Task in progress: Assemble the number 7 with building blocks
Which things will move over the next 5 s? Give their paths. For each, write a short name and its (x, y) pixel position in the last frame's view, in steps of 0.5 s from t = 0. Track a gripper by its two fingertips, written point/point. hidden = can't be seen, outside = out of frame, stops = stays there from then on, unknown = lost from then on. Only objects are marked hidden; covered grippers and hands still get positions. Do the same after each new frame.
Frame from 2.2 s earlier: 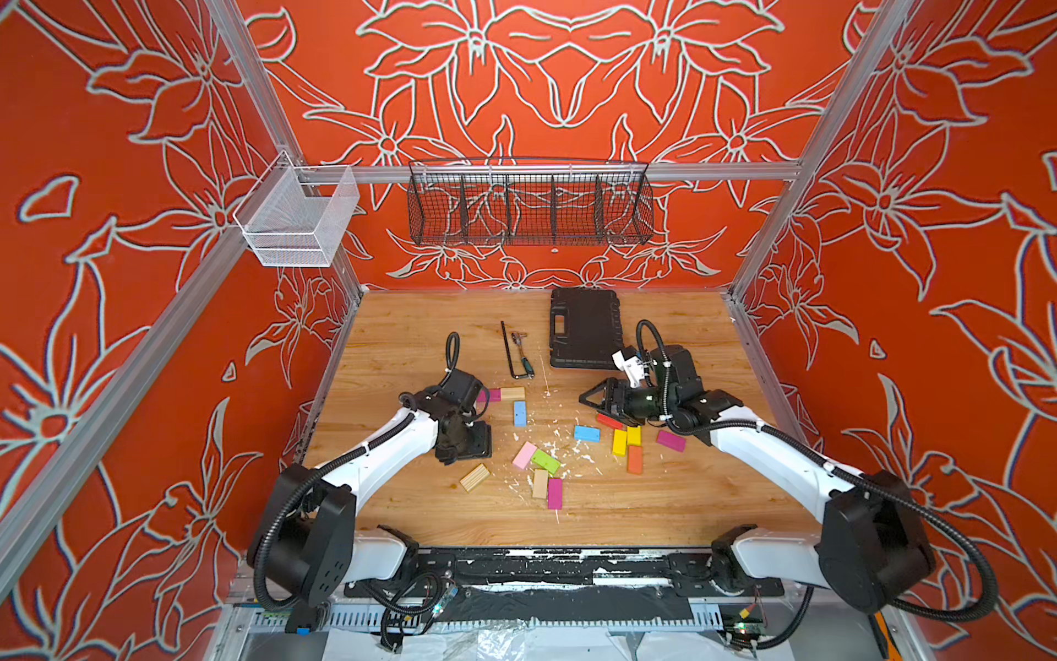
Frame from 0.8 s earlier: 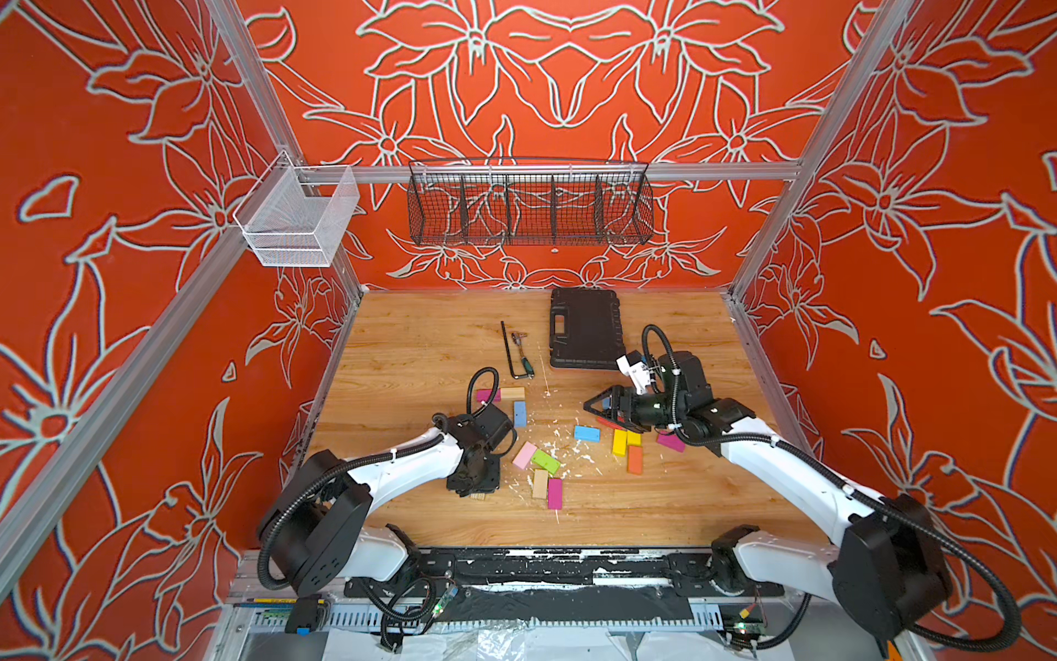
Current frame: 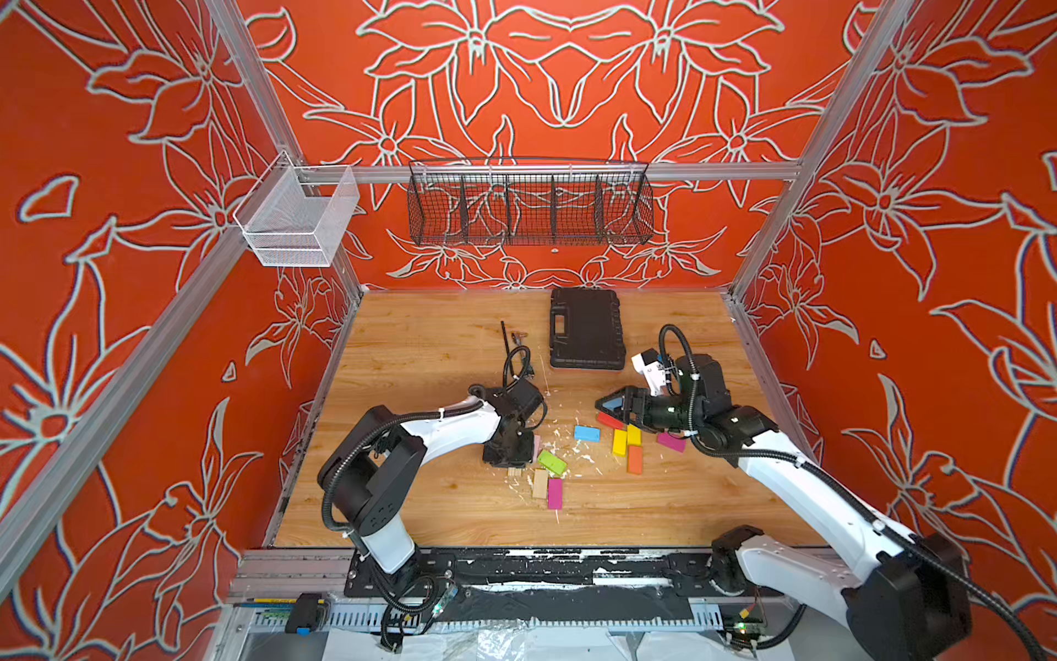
plain wooden block: (514, 464) (530, 461) (528, 459) (520, 451) stops
left gripper: (502, 466)/(524, 466) (519, 459)/(540, 459) (519, 458)/(538, 458) (510, 449)/(530, 449) (509, 446)/(528, 446) (509, 444)/(528, 444) (503, 444)/(529, 443) (484, 434)/(515, 429) (474, 410)/(479, 400) (461, 416)/(467, 407) (462, 416)/(468, 407)
right gripper: (595, 403)/(613, 418) (598, 405)/(616, 420) (600, 405)/(618, 420) (600, 405)/(618, 420) (599, 405)/(617, 420) (598, 405)/(616, 420) (597, 406)/(615, 421) (569, 424)/(586, 436) (516, 452)/(529, 460) (503, 441)/(518, 449) (502, 438)/(517, 446)

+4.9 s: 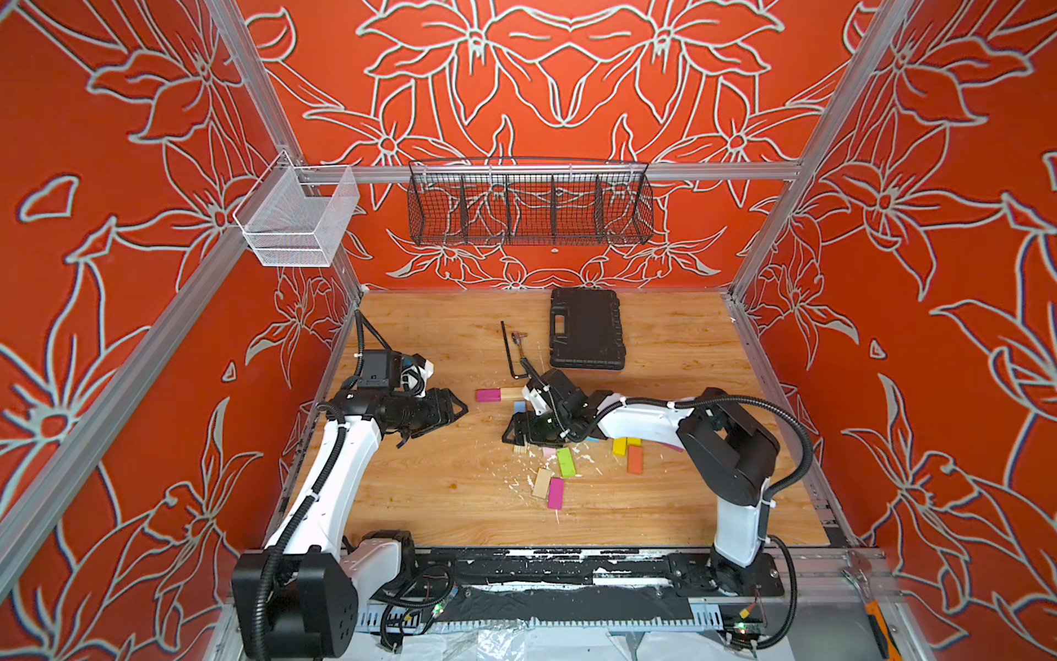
right gripper: (502, 438)/(517, 446) (501, 437)/(517, 445) (501, 437)/(517, 445) (503, 438)/(519, 447) (505, 439)/(522, 449) (504, 440)/(522, 449) (503, 440)/(521, 450) (500, 444)/(518, 454) (491, 456)/(507, 465) (488, 465)/(502, 475) (491, 465)/(504, 474)

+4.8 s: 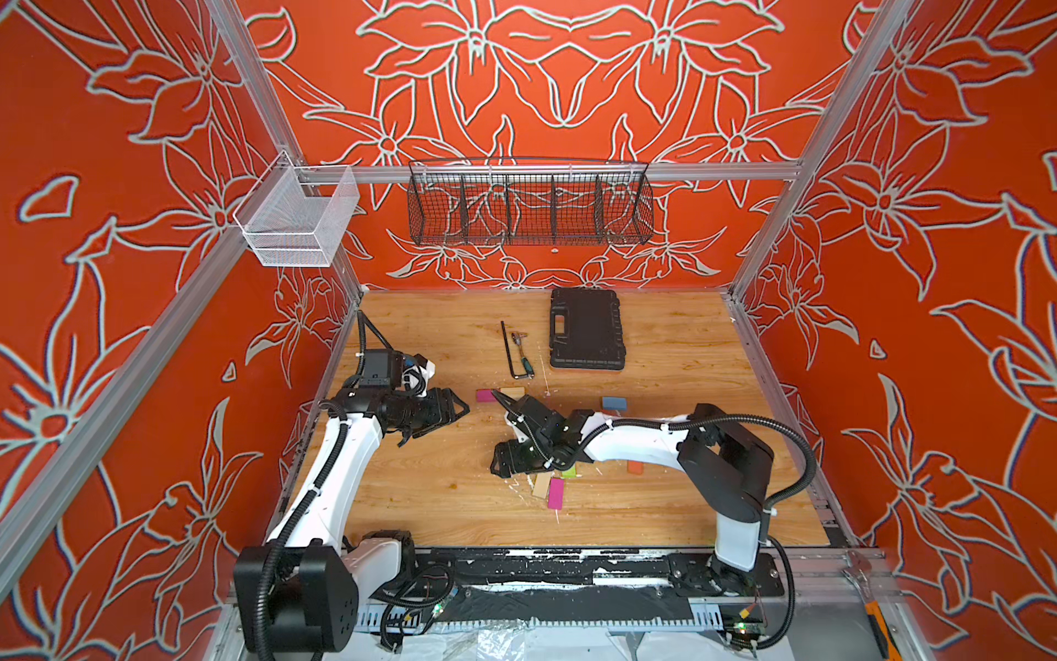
right gripper: (491, 469)/(504, 478) (491, 459)/(504, 468) (486, 459)/(500, 468) (482, 454)/(499, 463) (520, 424)/(535, 434) (545, 424)/(560, 432) (537, 444)/(563, 442) (538, 451)/(563, 446) (543, 450)/(560, 446) (532, 462)/(548, 461) (520, 473)/(538, 475)

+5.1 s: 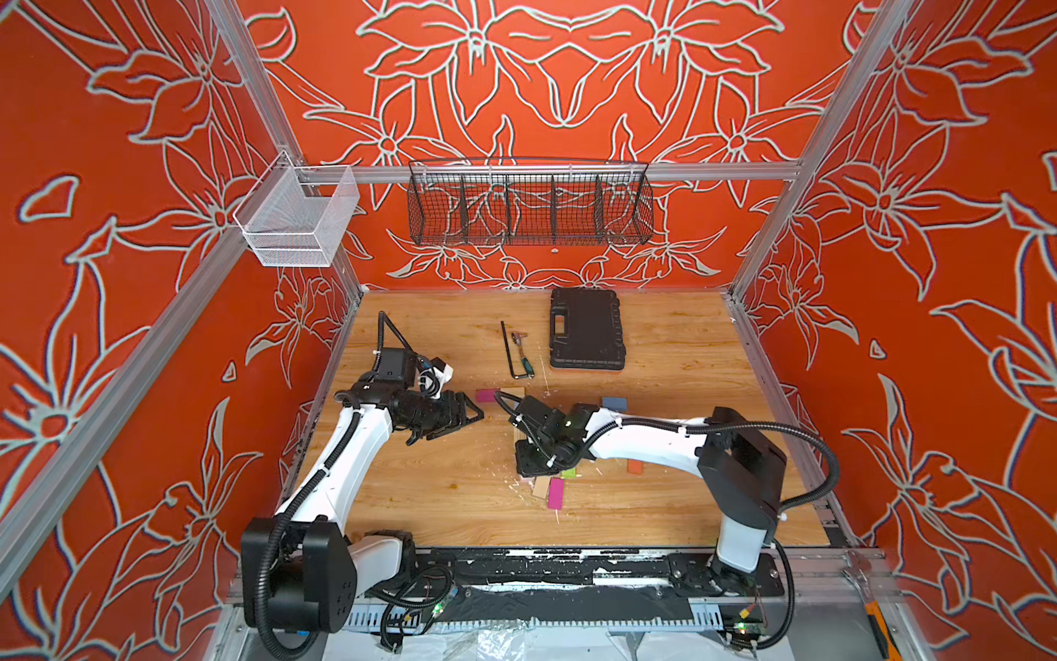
left gripper: (477, 421)/(484, 413) (477, 421)/(484, 413) (477, 421)/(484, 413) (477, 421)/(484, 413) (477, 420)/(484, 411) (477, 416)/(484, 407) (489, 458)/(506, 438) (504, 477)/(523, 455) (505, 484)/(533, 459) (510, 488)/(542, 451) (517, 489)/(545, 446)
right gripper: (519, 474)/(537, 476) (515, 473)/(533, 474) (514, 471)/(532, 473) (511, 471)/(536, 473) (515, 468)/(542, 477) (530, 459)/(552, 487) (533, 463)/(558, 492) (544, 447)/(568, 478) (562, 421)/(583, 452) (570, 415)/(593, 444) (573, 418)/(596, 446)

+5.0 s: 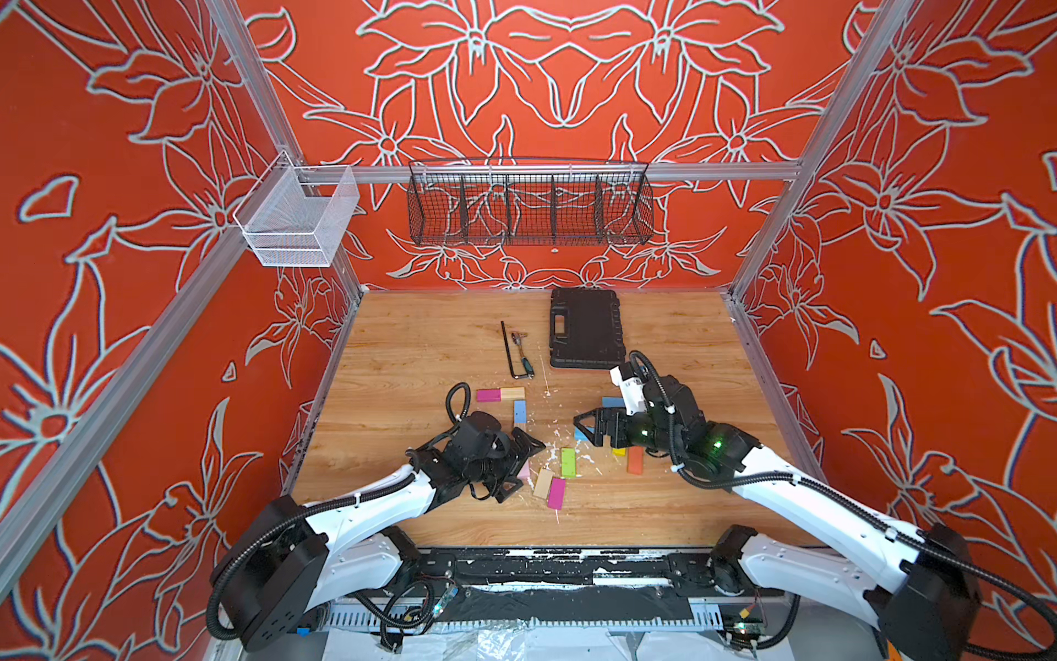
left gripper: (517, 489)/(545, 446) (518, 488)/(545, 446) (520, 485)/(546, 445) (519, 483)/(545, 441) (494, 475)/(520, 434) (472, 470)/(498, 431) (476, 474)/(505, 439) (477, 475)/(506, 440) (476, 474)/(505, 438) (482, 474)/(510, 440) (492, 469)/(522, 437)
right gripper: (573, 418)/(596, 446) (576, 419)/(599, 447) (576, 420)/(600, 448) (576, 420)/(600, 448) (542, 440)/(562, 456) (514, 454)/(536, 464) (510, 454)/(533, 463) (508, 454)/(531, 463) (507, 454)/(529, 463) (518, 444)/(540, 457) (559, 423)/(582, 443)

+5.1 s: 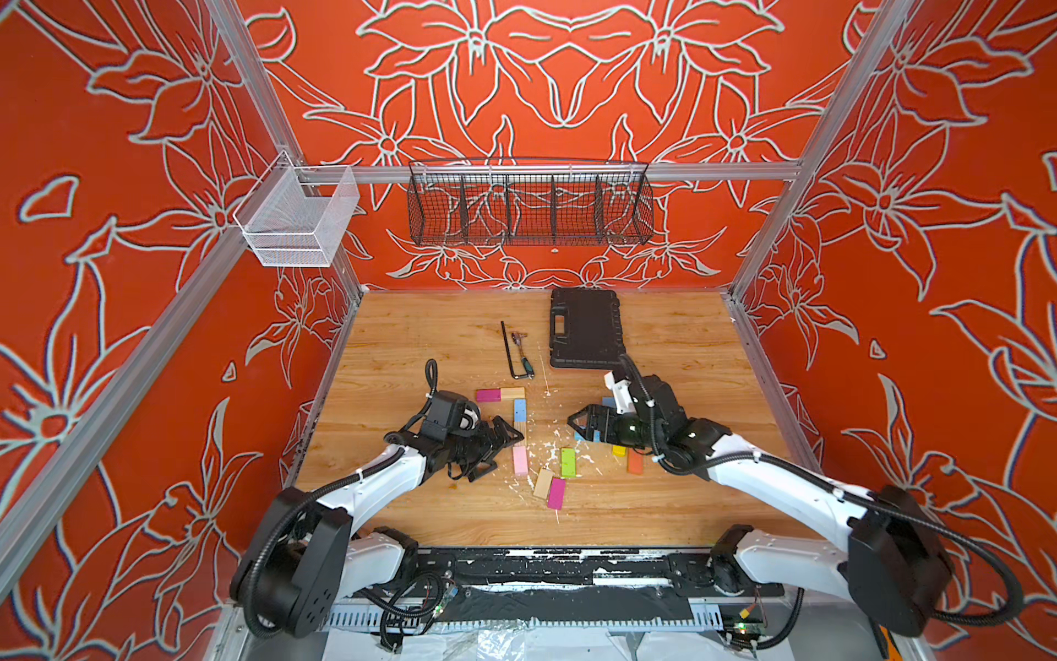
left gripper: (494, 468)/(524, 436) (503, 464)/(533, 434) (507, 462)/(536, 432) (510, 461)/(538, 431) (512, 460)/(540, 430) (507, 459)/(537, 432) (500, 424)/(519, 409) (492, 410)/(504, 400) (483, 417)/(493, 406) stops
right gripper: (566, 420)/(590, 441) (586, 420)/(606, 443) (588, 421)/(608, 444) (587, 423)/(606, 444) (585, 424)/(606, 446) (585, 429)/(602, 445) (577, 429)/(595, 438) (572, 429)/(591, 439) (569, 432)/(590, 445) (565, 429)/(588, 444) (563, 425)/(585, 441)

